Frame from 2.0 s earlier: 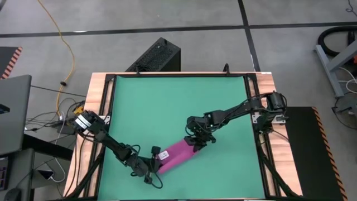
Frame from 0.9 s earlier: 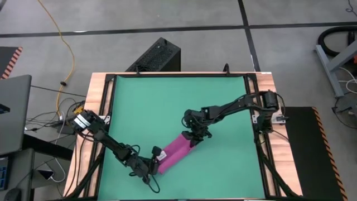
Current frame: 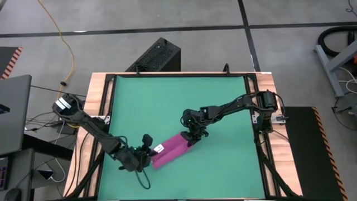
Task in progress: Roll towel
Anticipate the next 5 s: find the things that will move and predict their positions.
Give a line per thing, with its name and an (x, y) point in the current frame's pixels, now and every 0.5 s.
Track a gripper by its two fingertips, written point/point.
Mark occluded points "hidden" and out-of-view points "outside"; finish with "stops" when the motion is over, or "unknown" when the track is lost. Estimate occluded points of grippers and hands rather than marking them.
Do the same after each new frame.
robot's left gripper: (158, 153)/(158, 153) (167, 147)/(167, 147) (167, 148)/(167, 148) (167, 150)/(167, 150) (167, 151)/(167, 151) (162, 147)/(162, 147) (164, 144)/(164, 144) (167, 147)/(167, 147) (168, 145)/(168, 145) (169, 147)/(169, 147) (170, 144)/(170, 144)
robot's right gripper: (188, 147)/(188, 147) (188, 148)/(188, 148) (187, 144)/(188, 143) (183, 140)/(184, 140) (185, 142)/(185, 142) (185, 141)/(185, 141) (183, 144)/(184, 144) (183, 145)/(184, 145) (183, 146)/(184, 146) (185, 149)/(186, 149) (188, 151)/(188, 151)

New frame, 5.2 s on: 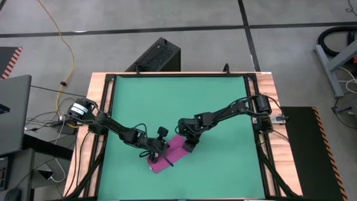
magenta towel: (168, 154) (167, 154) (166, 154) (166, 155) (165, 156) (165, 156) (162, 160) (159, 162) (156, 163) stops
robot's left gripper: (170, 146)/(170, 146) (169, 146)/(169, 146) (168, 146)/(168, 146) (170, 147)/(170, 147) (169, 148)/(169, 148) (169, 148)/(169, 148) (164, 152)/(164, 152) (163, 153)/(163, 153) (160, 154)/(160, 154) (159, 155)/(159, 155) (156, 156)/(156, 156)
robot's right gripper: (186, 151)/(187, 150) (181, 150)/(182, 147) (179, 151)/(179, 145) (175, 141)/(176, 135) (175, 151)/(174, 146) (170, 154)/(169, 147) (169, 156)/(168, 150) (171, 158)/(169, 153) (169, 162)/(166, 157) (167, 164)/(165, 159) (166, 163)/(163, 157)

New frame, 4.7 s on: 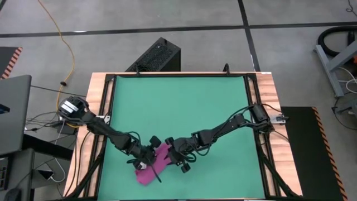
robot's left gripper: (157, 156)/(157, 156) (158, 157)/(158, 157) (158, 159)/(158, 159) (160, 161)/(160, 161) (161, 161)/(161, 161) (162, 163)/(162, 163) (162, 163)/(162, 163) (160, 167)/(160, 167) (160, 179)/(160, 179) (156, 181)/(156, 181) (150, 175)/(150, 175)
robot's right gripper: (167, 165)/(164, 160) (166, 162)/(163, 156) (169, 165)/(165, 159) (168, 162)/(164, 155) (168, 162)/(165, 156) (170, 167)/(167, 161) (170, 168)/(169, 166) (171, 166)/(170, 165) (171, 166)/(171, 165) (172, 167)/(171, 166) (170, 171)/(167, 167)

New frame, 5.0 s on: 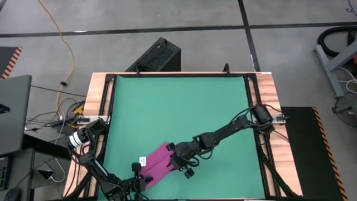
magenta towel: (156, 165) (154, 164) (153, 163) (153, 162) (152, 162) (152, 162) (161, 167) (165, 168) (165, 164) (166, 160) (166, 159)
robot's left gripper: (150, 175)/(150, 175) (147, 174)/(147, 174) (147, 172)/(147, 172) (147, 172)/(147, 172) (147, 172)/(147, 172) (146, 174)/(146, 174) (150, 168)/(150, 168) (157, 169)/(157, 169) (158, 169)/(158, 169) (157, 170)/(157, 170) (155, 168)/(155, 168)
robot's right gripper: (170, 171)/(167, 167) (171, 169)/(168, 164) (171, 167)/(165, 159) (170, 160)/(164, 153) (174, 155)/(170, 149) (174, 157)/(173, 156) (183, 167)/(183, 166) (184, 164)/(184, 163) (181, 158)/(181, 158) (178, 150)/(179, 150) (178, 148)/(179, 148)

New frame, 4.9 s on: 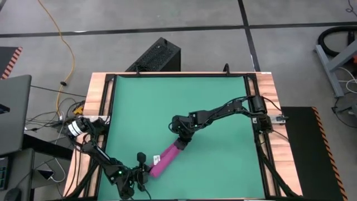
magenta towel: (166, 160) (165, 159) (165, 157) (165, 158) (166, 158) (166, 158) (167, 157) (167, 155) (168, 154) (169, 152) (170, 150)
robot's left gripper: (157, 169)/(157, 169) (151, 169)/(151, 169) (157, 165)/(157, 165) (158, 167)/(158, 167) (157, 166)/(157, 166) (156, 166)/(156, 166) (156, 166)/(156, 166) (156, 165)/(156, 165) (155, 154)/(155, 154) (154, 144)/(154, 144) (156, 147)/(156, 147)
robot's right gripper: (178, 148)/(178, 148) (179, 147)/(179, 147) (179, 148)/(180, 148) (178, 149)/(178, 147) (179, 149)/(179, 142) (173, 155)/(172, 152) (173, 151)/(173, 150) (178, 150)/(178, 150) (181, 153)/(181, 152) (183, 152)/(183, 152) (178, 150)/(178, 149)

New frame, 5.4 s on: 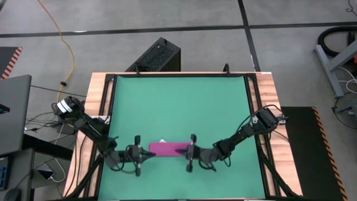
robot's left gripper: (156, 155)/(156, 155) (161, 151)/(161, 151) (162, 150)/(162, 150) (164, 146)/(164, 146) (165, 147)/(165, 147) (152, 138)/(152, 138) (128, 111)/(128, 111) (130, 113)/(130, 113) (137, 126)/(137, 126) (137, 128)/(137, 128) (137, 131)/(137, 131)
robot's right gripper: (176, 152)/(176, 152) (178, 149)/(178, 149) (181, 145)/(181, 145) (183, 145)/(183, 144) (181, 144)/(181, 144) (188, 139)/(188, 138) (225, 118)/(225, 117) (232, 117)/(232, 116) (227, 122)/(227, 121) stops

